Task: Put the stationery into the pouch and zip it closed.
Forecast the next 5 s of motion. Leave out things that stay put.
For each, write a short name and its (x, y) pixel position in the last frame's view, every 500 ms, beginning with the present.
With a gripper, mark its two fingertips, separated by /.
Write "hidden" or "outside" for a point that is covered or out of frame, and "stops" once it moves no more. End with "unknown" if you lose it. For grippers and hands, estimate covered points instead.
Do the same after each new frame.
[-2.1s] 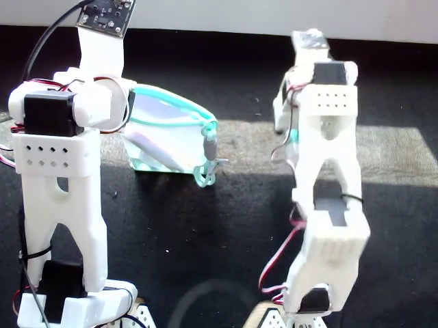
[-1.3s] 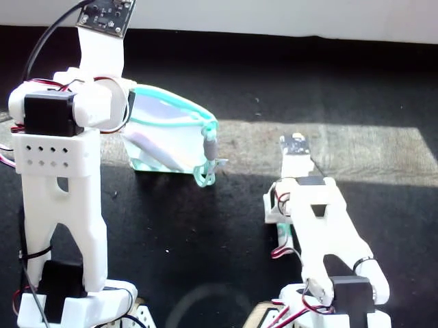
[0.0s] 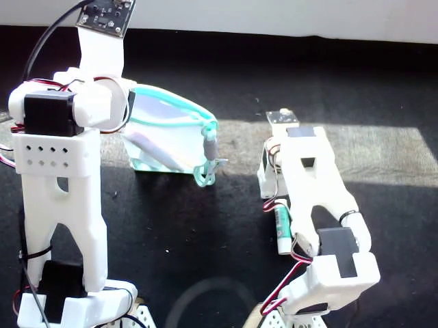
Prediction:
green and white glue stick: (283, 227) (283, 228) (276, 164) (241, 110) (182, 85) (170, 96) (181, 127) (193, 148) (195, 152) stops
right gripper: (272, 189)/(296, 188) (273, 204)/(296, 204) (259, 142)/(287, 141) (220, 92)/(251, 88) (162, 72)/(192, 64) (148, 82)/(176, 73) (152, 105)/(183, 95) (180, 99)/(219, 82) (205, 145)/(237, 130) (199, 146)/(223, 137) (220, 108)/(229, 102)

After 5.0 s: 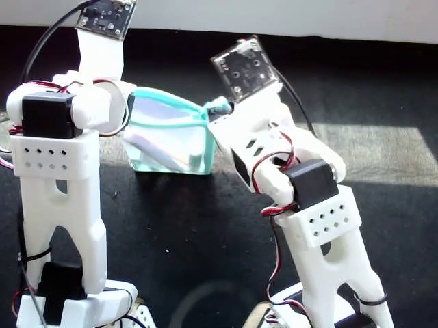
translucent pouch with mint trim: (168, 131) (170, 128) (171, 126) (172, 123) (183, 114) (198, 109) (222, 119) (220, 121) (220, 121) (217, 122) (213, 122)
green and white glue stick: (196, 150) (197, 148) (198, 145) (198, 143) (202, 141) (205, 139) hidden hidden hidden hidden hidden
left gripper: (123, 111)/(128, 113) (130, 121)/(148, 131) (138, 131)/(167, 148) (145, 140)/(187, 166) (138, 112)/(178, 125) (137, 95)/(175, 98) (163, 118)/(200, 128) (193, 140)/(224, 148) (211, 142)/(240, 150) (209, 135)/(237, 142) (193, 122)/(222, 128)
right gripper: (220, 108)/(229, 102) (214, 99)/(223, 94) (208, 90)/(216, 85) (202, 81)/(210, 77) (215, 89)/(223, 84) (227, 95)/(235, 90) (228, 95)/(237, 90) (225, 94)/(233, 90) stops

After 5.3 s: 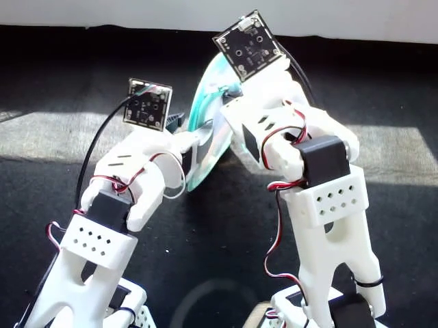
translucent pouch with mint trim: (211, 123) (211, 124) (203, 132) (197, 137) (196, 138) (188, 147) (173, 163) (167, 169) (170, 165) (175, 164) (174, 169)
green and white glue stick: (209, 154) (208, 155) (199, 167) (194, 174) (191, 177) (179, 191) (158, 211) (151, 219) (155, 215) (170, 210) (172, 209)
left gripper: (184, 113)/(213, 120) (195, 102)/(215, 106) (195, 101)/(208, 106) (193, 109)/(202, 116) (191, 119)/(199, 125) (179, 126)/(187, 131) (172, 131)/(179, 136) (170, 131)/(178, 135) (169, 128)/(177, 133) (163, 137)/(172, 141) (156, 154)/(177, 159)
right gripper: (224, 96)/(232, 91) (222, 97)/(230, 92) (218, 100)/(226, 95) (217, 100)/(225, 95) (216, 98)/(224, 93) (212, 97)/(220, 93) (211, 95)/(219, 91) (214, 97)/(223, 92) (212, 115)/(221, 109) (208, 131)/(218, 125) (197, 145)/(206, 139)

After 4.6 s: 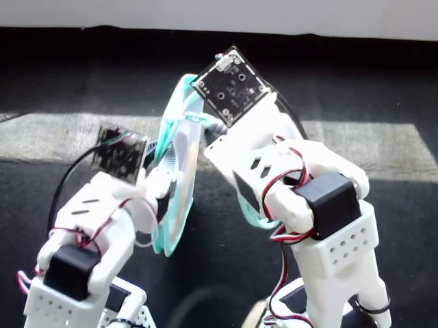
translucent pouch with mint trim: (176, 165) (173, 170) (172, 173) (171, 176) (171, 176) (171, 176) (172, 173) (174, 168) (173, 167) (177, 165) (181, 163)
green and white glue stick: (173, 210) (172, 209) (172, 206) (172, 202) (172, 202) (172, 202) (171, 202) (169, 201) (168, 199) stops
left gripper: (162, 139)/(171, 143) (155, 158)/(179, 163) (153, 149)/(176, 155) (152, 141)/(172, 146) (152, 140)/(172, 144) (154, 144)/(171, 146) (153, 146)/(168, 147) (151, 146)/(165, 148) (148, 141)/(161, 143) (155, 144)/(167, 146) (159, 143)/(171, 146)
right gripper: (207, 133)/(217, 127) (194, 148)/(203, 141) (194, 153)/(203, 146) (194, 158)/(203, 151) (194, 159)/(203, 152) (194, 159)/(203, 152) (194, 145)/(203, 139) (191, 109)/(200, 103) (185, 88)/(193, 83) (211, 77)/(220, 72) (240, 77)/(248, 72)

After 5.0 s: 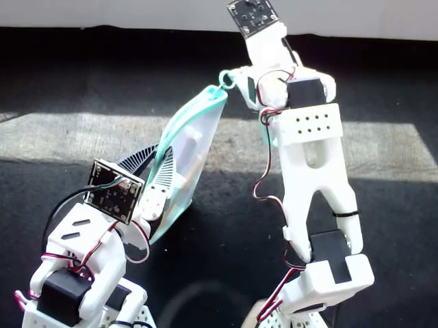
translucent pouch with mint trim: (181, 163) (182, 163) (184, 161) (188, 158) (191, 142) (170, 124) (143, 118) (140, 119) (139, 133) (160, 162) (180, 192)
green and white glue stick: (170, 197) (170, 196) (172, 194) (174, 191) (176, 176) (158, 160) (133, 153) (130, 154) (130, 165) (147, 184) (164, 204)
left gripper: (159, 143)/(171, 146) (161, 143)/(172, 146) (163, 143)/(175, 146) (165, 140)/(177, 143) (163, 119)/(175, 121) (151, 86)/(161, 87) (137, 69)/(145, 71) (136, 71)/(145, 73) (128, 75)/(143, 79) (138, 84)/(167, 93) (148, 94)/(191, 107)
right gripper: (240, 77)/(248, 72) (246, 74)/(255, 70) (252, 76)/(260, 72) (260, 74)/(268, 71) (274, 64)/(283, 61) (285, 61)/(295, 58) (266, 86)/(287, 80) (247, 111)/(284, 103) (279, 106)/(312, 101) (312, 114)/(337, 113) (345, 122)/(361, 125)

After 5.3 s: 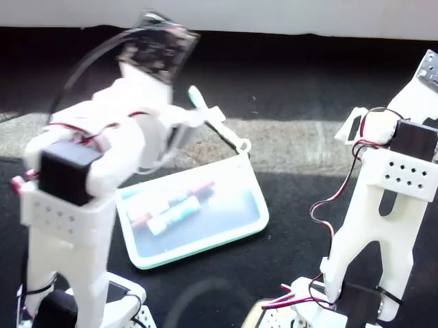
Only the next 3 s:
green and white glue stick: (174, 215) (183, 231) stops
left gripper: (154, 100)/(205, 115) (71, 141)/(94, 147) (83, 204)/(92, 205) (92, 214)/(99, 215) (93, 217)/(100, 218) stops
right gripper: (365, 127)/(376, 132) (351, 148)/(362, 150) (300, 183)/(309, 182) (285, 187)/(294, 189) (289, 209)/(297, 210) (292, 230)/(300, 231) (292, 231)/(300, 232)

